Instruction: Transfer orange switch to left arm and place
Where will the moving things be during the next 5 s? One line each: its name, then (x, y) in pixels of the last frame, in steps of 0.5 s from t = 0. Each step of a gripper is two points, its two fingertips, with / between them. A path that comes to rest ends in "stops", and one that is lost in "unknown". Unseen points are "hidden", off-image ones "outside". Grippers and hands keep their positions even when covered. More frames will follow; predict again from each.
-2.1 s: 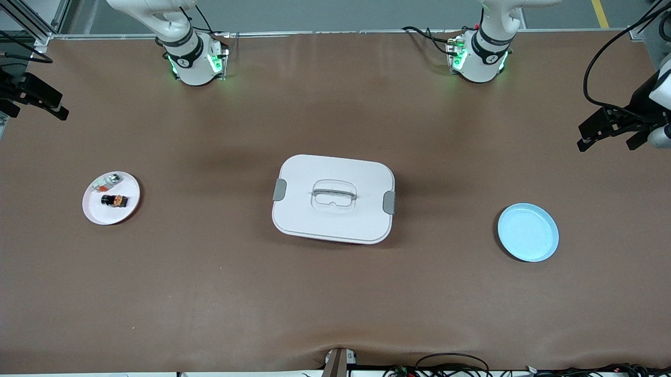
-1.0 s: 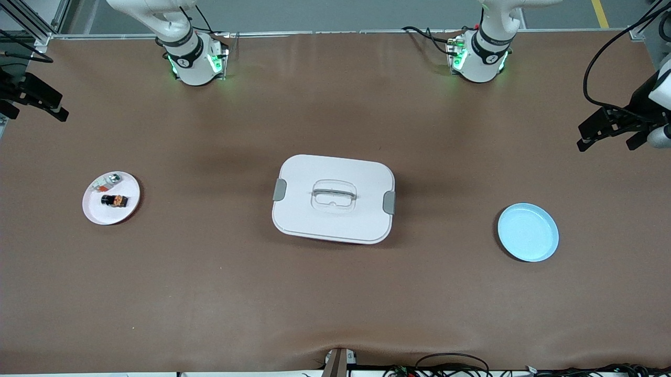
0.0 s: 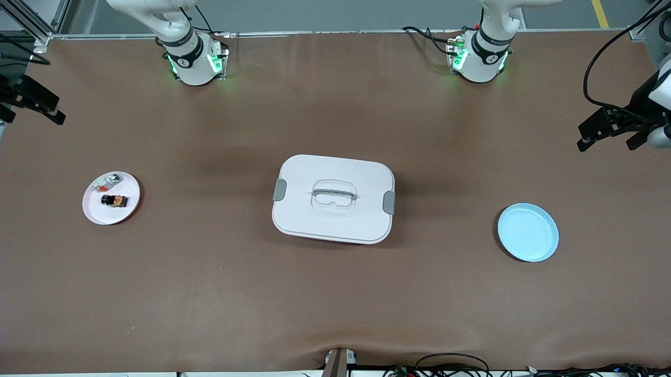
robot's right gripper: (16, 120)/(62, 122) (50, 166)/(91, 168) (54, 173)/(92, 177) (56, 177)/(90, 181) (70, 186)/(102, 189) (69, 190)/(98, 193) (83, 198)/(111, 201) (91, 201)/(118, 203) (94, 201)/(121, 203) (98, 199)/(124, 200) (104, 199)/(123, 200)

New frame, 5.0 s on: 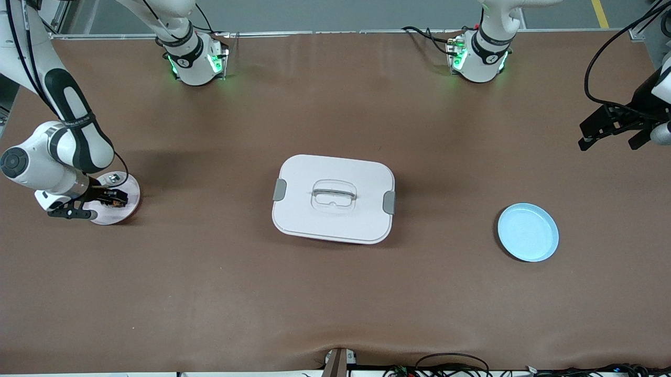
orange and black switch: (114, 201) (108, 197) (125, 192) (155, 187) (207, 180) (246, 180) (281, 187) (306, 189) (323, 191) (330, 193) (331, 193)
robot's left gripper: (582, 148)/(629, 147) (578, 146)/(622, 146) (563, 139)/(605, 144) (515, 119)/(553, 133) (474, 129)/(502, 148) (395, 148)/(424, 163) (369, 152)/(396, 164) (349, 172)/(376, 181) (337, 172)/(365, 182) (324, 181)/(352, 193) (312, 187)/(340, 198)
robot's right gripper: (104, 199)/(123, 200) (96, 195)/(116, 197) (115, 187)/(133, 192) (146, 176)/(163, 186) (201, 167)/(217, 183) (236, 162)/(250, 183) (283, 172)/(293, 195) (307, 174)/(315, 200) (324, 175)/(331, 201) (331, 176)/(338, 203) (332, 176)/(337, 203)

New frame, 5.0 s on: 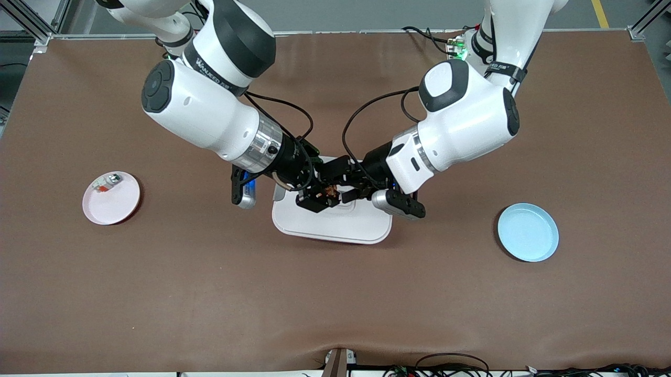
orange and black switch: (331, 193) (331, 193) (331, 193) (361, 191) (403, 188) (461, 185) (501, 189) (528, 194) (548, 198) (557, 200) (560, 199)
robot's left gripper: (312, 187)/(340, 198) (315, 192)/(326, 197) (316, 193)/(327, 197) (332, 195)/(342, 199) (389, 183)/(400, 187) (451, 180)/(463, 183) (490, 188)/(502, 189) (520, 193)/(532, 193) (540, 199)/(553, 198) (546, 199)/(559, 198) (549, 199)/(561, 196)
robot's right gripper: (332, 176)/(337, 203) (333, 175)/(338, 203) (332, 175)/(338, 203) (303, 183)/(309, 219) (221, 191)/(238, 221) (150, 182)/(179, 200) (88, 183)/(128, 184) (91, 181)/(131, 181) (85, 180)/(125, 180) (57, 175)/(100, 178) (32, 159)/(80, 164)

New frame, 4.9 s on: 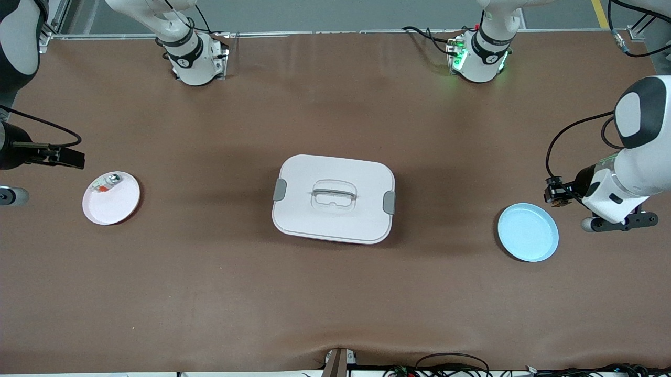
orange and black switch: (557, 199) (572, 198) (569, 212) (560, 223) (547, 229) (536, 230) (528, 230) stops
robot's left gripper: (547, 199)/(560, 197) (570, 203)/(581, 195) (575, 217)/(581, 207) (562, 232)/(564, 221) (551, 239)/(552, 228) (536, 238)/(537, 227) (528, 237)/(529, 227) (527, 235)/(528, 225) (525, 236)/(526, 226) (524, 240)/(525, 223) (532, 250)/(535, 222)
robot's right gripper: (33, 159)/(81, 164) (35, 151)/(83, 158) (36, 144)/(80, 151) (36, 148)/(80, 151) (37, 143)/(80, 146) (31, 134)/(74, 139) (35, 129)/(77, 134) (39, 120)/(81, 124) (30, 113)/(72, 117) (29, 114)/(71, 118) (33, 117)/(75, 121)

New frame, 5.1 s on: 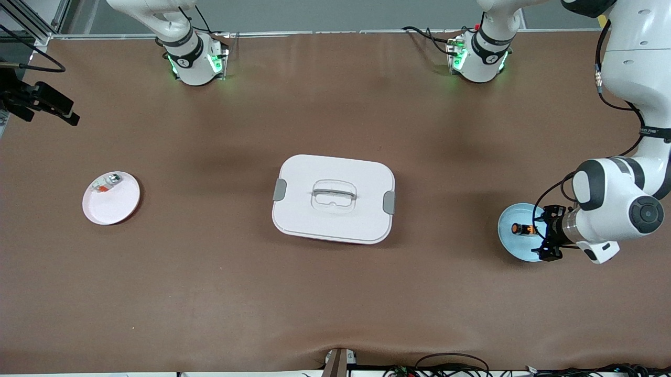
robot's left gripper: (535, 250)/(537, 222) (545, 252)/(547, 222) (559, 248)/(562, 217) (558, 250)/(566, 219) (549, 243)/(574, 224) (543, 236)/(577, 230) (554, 235)/(591, 231) (569, 206)/(608, 200) (569, 196)/(609, 190) stops

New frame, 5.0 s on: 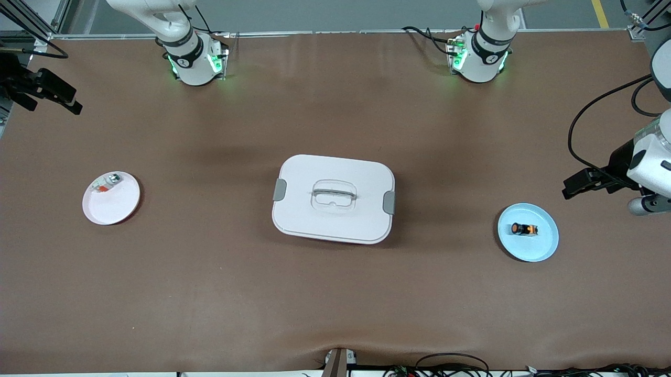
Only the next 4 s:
robot's left gripper: (566, 196)/(606, 190) (566, 196)/(605, 190) (555, 194)/(596, 190) (553, 193)/(594, 189) (559, 192)/(600, 187) (566, 187)/(609, 185) (560, 181)/(604, 181) (567, 182)/(612, 181) (569, 182)/(613, 181)

